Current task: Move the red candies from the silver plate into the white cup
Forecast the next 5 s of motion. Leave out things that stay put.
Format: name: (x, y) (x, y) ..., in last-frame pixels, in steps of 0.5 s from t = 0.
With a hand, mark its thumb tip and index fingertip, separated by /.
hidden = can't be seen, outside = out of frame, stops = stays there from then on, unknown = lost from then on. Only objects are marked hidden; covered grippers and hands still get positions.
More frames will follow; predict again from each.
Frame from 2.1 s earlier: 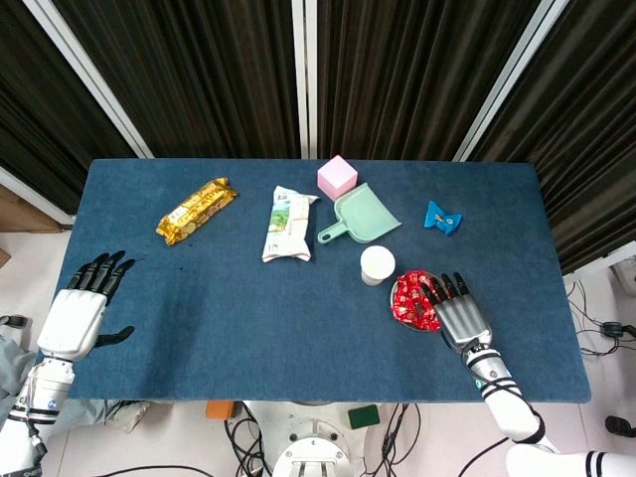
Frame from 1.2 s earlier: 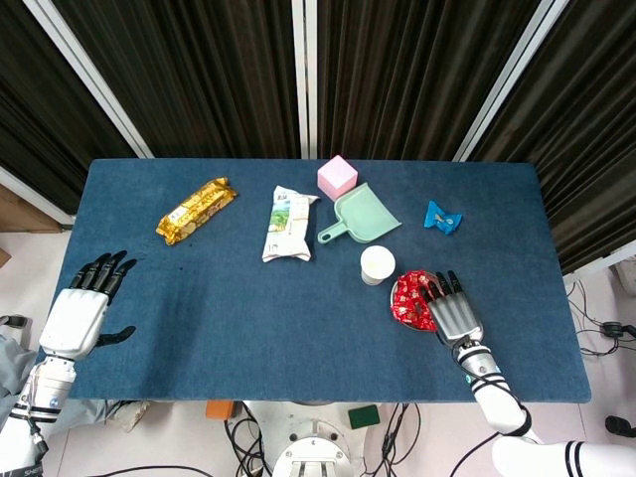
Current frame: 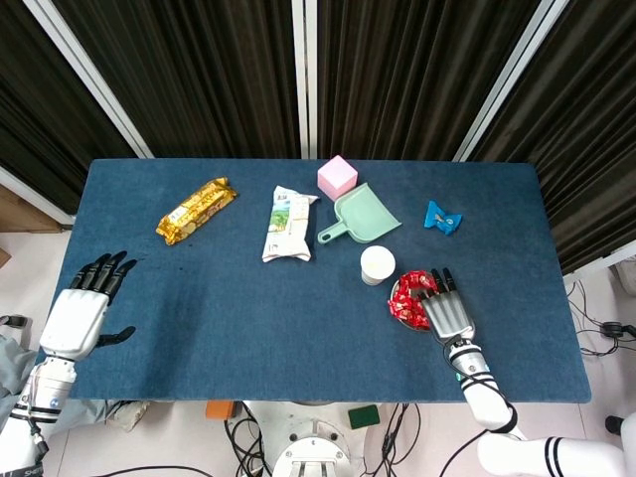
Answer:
red wrapped candy: (421, 300) (423, 300) (424, 297) (415, 275) (374, 265) (369, 262) (370, 264) stops
left robot hand: (134, 329)/(136, 260) (135, 330)/(137, 261) (136, 330)/(138, 261) (136, 330)/(138, 261) (137, 330)/(139, 262) (138, 330)/(141, 263) (140, 330)/(144, 264) stops
right robot hand: (425, 306)/(417, 294) (424, 303)/(418, 295) (425, 299)/(419, 292) (415, 277)/(410, 266) (380, 266)/(374, 252) (375, 263)/(369, 249) (376, 264)/(369, 247) (376, 267)/(367, 245) (406, 277)/(396, 249) (454, 301)/(443, 272) (448, 303)/(436, 274)
human hand: outside outside outside outside outside (27, 381)/(19, 393) (33, 368)/(26, 380) (39, 346)/(28, 357) (49, 312)/(46, 325) (50, 292)/(44, 310) (46, 300)/(42, 318)

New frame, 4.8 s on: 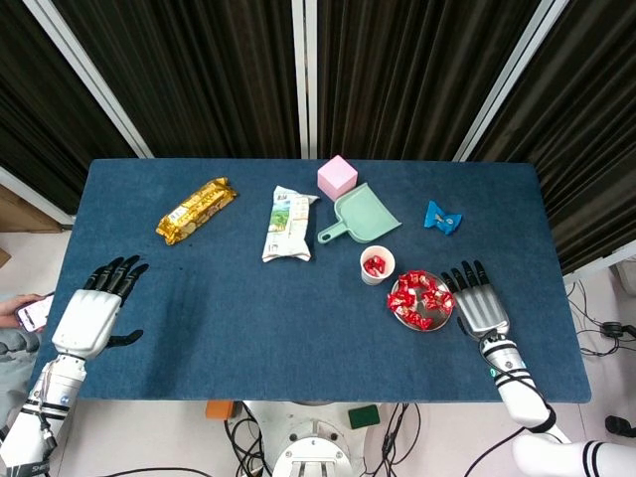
red wrapped candy: (429, 284) (427, 284) (426, 287) (428, 291) (428, 294) (425, 294) (424, 293) (425, 291) (400, 274) (379, 267) (376, 267)
right robot hand: (455, 303)/(443, 273) (438, 303)/(426, 274) (432, 300)/(422, 282) (432, 299)/(425, 286) (430, 298)/(423, 288) (426, 298)/(420, 289) (426, 296)/(419, 288) (427, 293)/(421, 282) (402, 273)/(395, 259) (383, 267)/(376, 252) (382, 270)/(373, 248)
human hand: (43, 297)/(40, 318) (51, 305)/(46, 319) (54, 295)/(50, 307) (51, 305)/(46, 318) (21, 293)/(41, 316) outside outside outside outside outside outside

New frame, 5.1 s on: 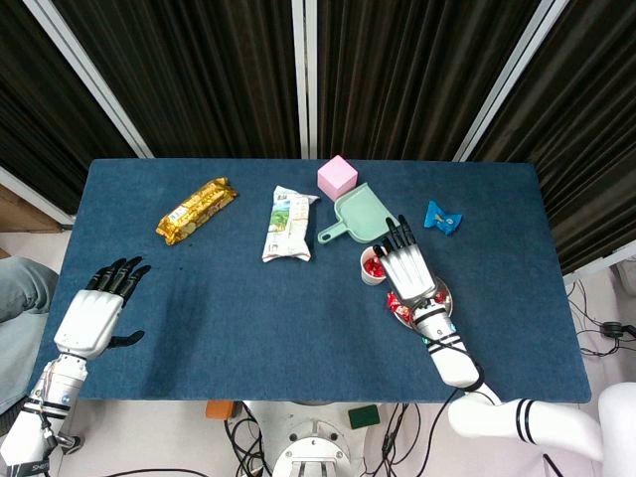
red wrapped candy: hidden (413, 281) (413, 282) (414, 285) (419, 291) (421, 293) (422, 294) (422, 291) (406, 271) (376, 257) (368, 262)
right robot hand: (383, 270)/(374, 247) (426, 289)/(416, 264) (436, 301)/(425, 274) (421, 301)/(409, 275) (422, 299)/(414, 282) (423, 297)/(416, 285) (424, 294)/(417, 284) (424, 288)/(418, 277) (409, 268)/(403, 254) (379, 255)/(372, 241) (372, 261)/(364, 245)

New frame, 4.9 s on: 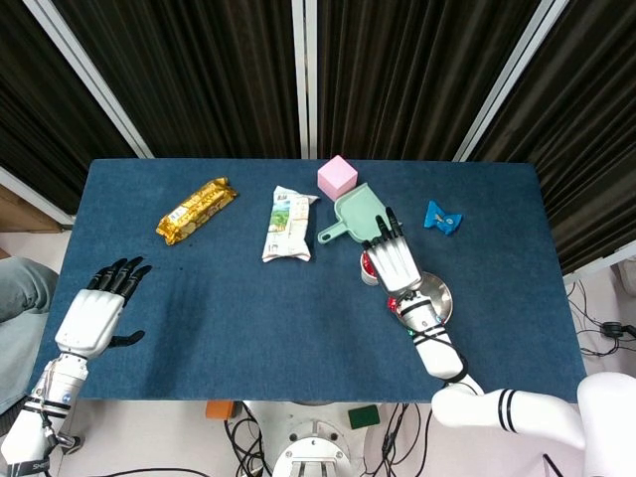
red wrapped candy: hidden hidden hidden (414, 318) (414, 318) (414, 318) (411, 316) (411, 310) (396, 278) (383, 270) (383, 270)
right robot hand: (371, 259)/(363, 244) (376, 266)/(367, 245) (382, 267)/(372, 243) (405, 285)/(394, 258) (433, 318)/(421, 292) (428, 326)/(417, 306) (420, 320)/(411, 307) (418, 314)/(412, 303) (401, 279)/(397, 267) (386, 270)/(377, 249) (406, 293)/(395, 269)

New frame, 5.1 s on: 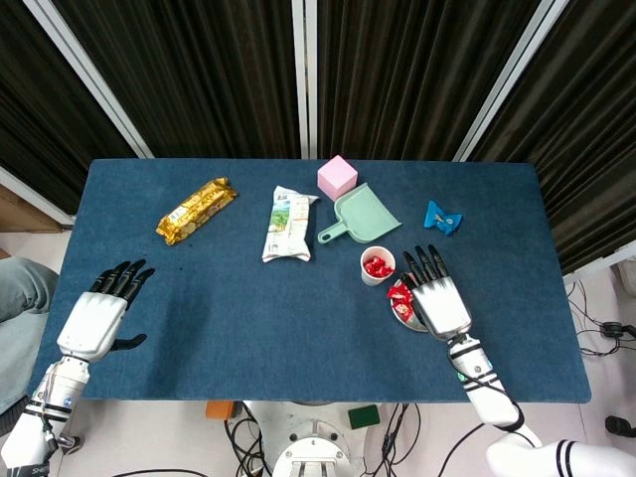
red wrapped candy: (396, 293) (396, 293) (396, 293) (397, 294) (404, 290) (397, 270) (385, 261) (378, 260) stops
right robot hand: (411, 299)/(400, 274) (414, 307)/(403, 281) (401, 298)/(395, 277) (402, 295)/(397, 282) (409, 294)/(405, 283) (402, 274)/(398, 259) (391, 263)/(385, 246) (401, 267)/(394, 243) (431, 285)/(423, 258) (429, 297)/(421, 272) (413, 294)/(407, 276)

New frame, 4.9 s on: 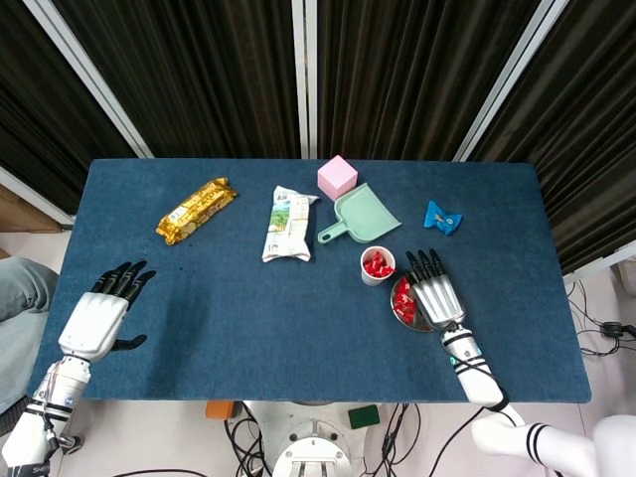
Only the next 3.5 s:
red wrapped candy: (404, 285) (413, 291) (416, 295) (416, 283) (393, 261) (375, 256) (376, 262) (378, 264)
right robot hand: (411, 293)/(404, 274) (418, 296)/(415, 280) (420, 294)/(417, 281) (419, 285)/(416, 271) (397, 268)/(393, 249) (380, 261)/(374, 243) (381, 263)/(374, 239) (432, 265)/(425, 230)

